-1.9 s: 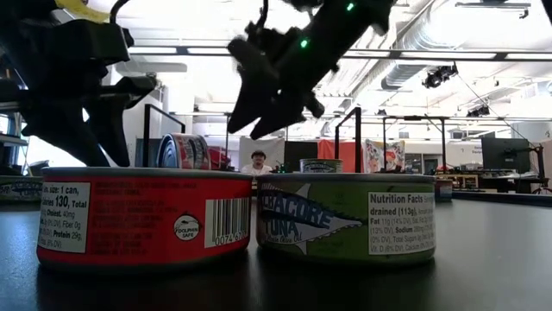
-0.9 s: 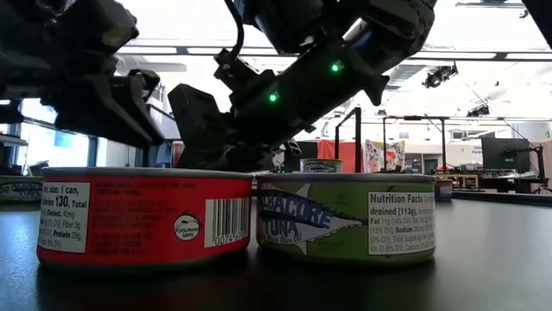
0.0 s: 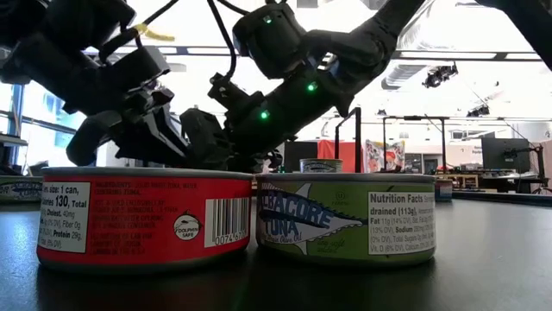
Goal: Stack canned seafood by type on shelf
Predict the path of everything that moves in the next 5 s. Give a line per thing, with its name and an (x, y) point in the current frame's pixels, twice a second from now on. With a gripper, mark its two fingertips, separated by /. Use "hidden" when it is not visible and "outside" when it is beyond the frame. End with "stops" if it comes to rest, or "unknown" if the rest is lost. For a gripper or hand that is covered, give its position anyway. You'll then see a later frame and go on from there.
red tuna can: (195, 166) (213, 150) (248, 126) (258, 155) (266, 165) (268, 168) (264, 169) (261, 169) stops
left gripper: (186, 166)/(198, 161) (139, 152)/(147, 144) (137, 151)/(144, 143) (145, 145)/(151, 137) (146, 144)/(152, 136) (146, 144)/(152, 136) (146, 144)/(152, 136) (146, 144)/(152, 136) (146, 144)/(152, 136) (142, 146)/(149, 139) (134, 152)/(141, 145)
right gripper: (194, 177)/(218, 173) (213, 161)/(231, 154) (250, 136)/(260, 129) (262, 164)/(267, 157) (263, 162)/(267, 157) (265, 158)/(269, 154) (265, 161)/(270, 158) (259, 161)/(265, 158) (253, 161)/(260, 159) (250, 149)/(256, 147) (260, 124)/(265, 121)

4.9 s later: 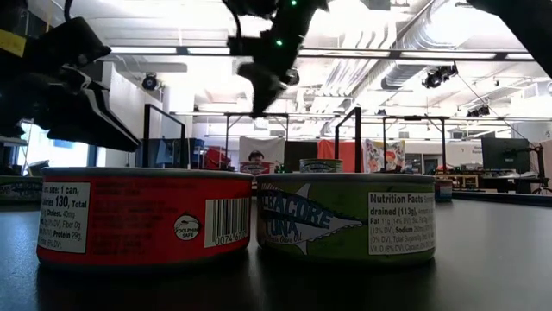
left gripper: (135, 151)/(141, 144) (131, 154)/(138, 147) (134, 151)/(141, 145) (135, 150)/(142, 143) (137, 148)/(143, 141) (138, 145)/(144, 138) (138, 145)/(144, 138) (132, 144)/(138, 137) (132, 144)/(139, 137) (149, 135)/(153, 130) (161, 128)/(164, 123)
right gripper: (252, 119)/(257, 116) (291, 144)/(297, 142) (301, 163)/(306, 161) (300, 166)/(307, 165) (307, 164)/(313, 162) (313, 159)/(318, 157) (295, 136)/(300, 135) (288, 114)/(294, 112) (356, 91)/(362, 92) (322, 68)/(331, 74) (321, 109)/(331, 114)

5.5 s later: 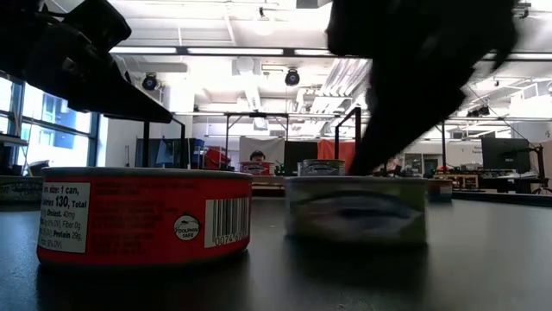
red tuna can: (145, 219) (145, 219) (165, 211) (202, 199) (221, 198) (234, 197) (247, 197) (244, 177) (242, 161) stops
green albacore tuna can: (356, 211) (346, 202) (346, 202) (346, 202) (346, 202) (346, 202) (346, 202) (363, 202) (376, 202) stops
right gripper: (348, 176)/(356, 177) (269, 117)/(279, 125) (221, 100)/(231, 110) (229, 149)/(236, 151) (235, 177)/(242, 179) (223, 188)/(238, 184) (212, 199)/(235, 190) (223, 180)/(238, 170) (231, 165)/(241, 154) (230, 162)/(241, 155) (235, 161)/(246, 156)

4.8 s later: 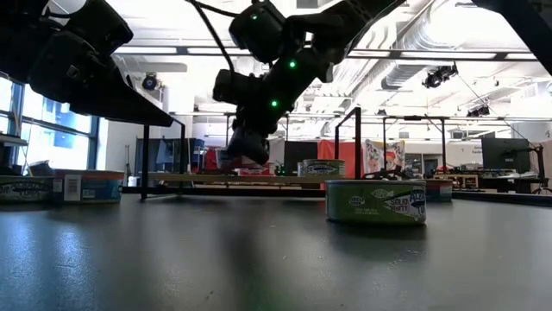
red tuna can: (241, 160) (251, 164) (259, 167) stops
blue and orange seafood can: (88, 187) (88, 187) (88, 187) (88, 187) (88, 187) (88, 187) (88, 187) (88, 187) (88, 187) (88, 187) (100, 187)
left gripper: (169, 126)/(173, 120) (169, 127)/(173, 120) (169, 127)/(172, 120) (169, 127)/(172, 120) (169, 127)/(172, 120) (166, 126)/(170, 120) (162, 125)/(166, 119) (131, 109)/(142, 105) (29, 107)/(46, 109) (94, 134)/(105, 128) (101, 150)/(111, 144)
right gripper: (229, 161)/(241, 155) (244, 162)/(254, 158) (256, 161)/(264, 158) (258, 152)/(264, 150) (259, 143)/(265, 142) (246, 141)/(252, 143) (229, 141)/(236, 145) (208, 124)/(216, 132) (208, 124)/(216, 132) (227, 131)/(233, 136) (255, 102)/(261, 107)

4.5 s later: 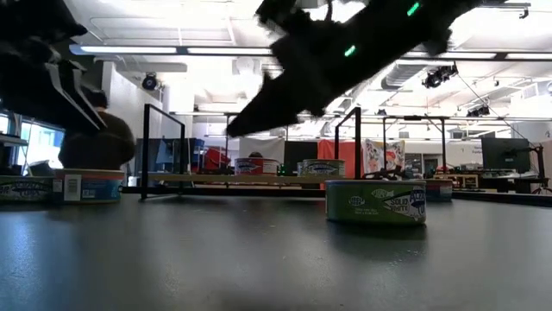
blue and orange seafood can: (88, 187) (100, 187) (113, 188) (120, 188) (119, 188) (123, 188) (129, 188) (135, 188) (149, 179) (168, 164) (188, 148)
left gripper: (94, 134)/(105, 128) (101, 150)/(111, 144) (108, 165)/(117, 160) (101, 175)/(110, 169) (102, 178)/(115, 167) (114, 173)/(126, 163) (117, 174)/(128, 165) (117, 181)/(131, 171) (132, 174)/(144, 165) (155, 156)/(165, 149) (179, 139)/(186, 134)
right gripper: (227, 131)/(233, 136) (255, 102)/(261, 107) (283, 72)/(289, 78) (300, 54)/(306, 60) (297, 59)/(303, 65) (295, 62)/(301, 68) stops

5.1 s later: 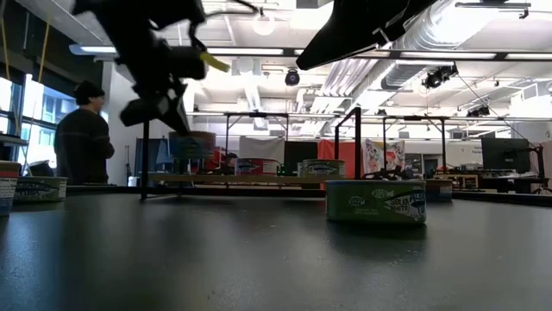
blue and orange seafood can: (191, 145) (196, 153) (200, 162) stops
left gripper: (184, 136)/(190, 131) (189, 145)/(195, 141) (194, 154)/(200, 151) (199, 147)/(204, 145) (204, 129)/(209, 127) (207, 108)/(211, 106) (206, 89)/(211, 86) (206, 89)/(211, 86) (206, 89)/(211, 86) (206, 89)/(211, 86) (206, 81)/(211, 77)
right gripper: (296, 63)/(303, 70) (296, 63)/(303, 70) (296, 63)/(303, 70) (293, 68)/(300, 74) (288, 76)/(295, 81) (286, 78)/(292, 83) (289, 71)/(295, 76) (298, 59)/(304, 65) (302, 57)/(308, 63) (308, 59)/(314, 67) (315, 56)/(322, 65)

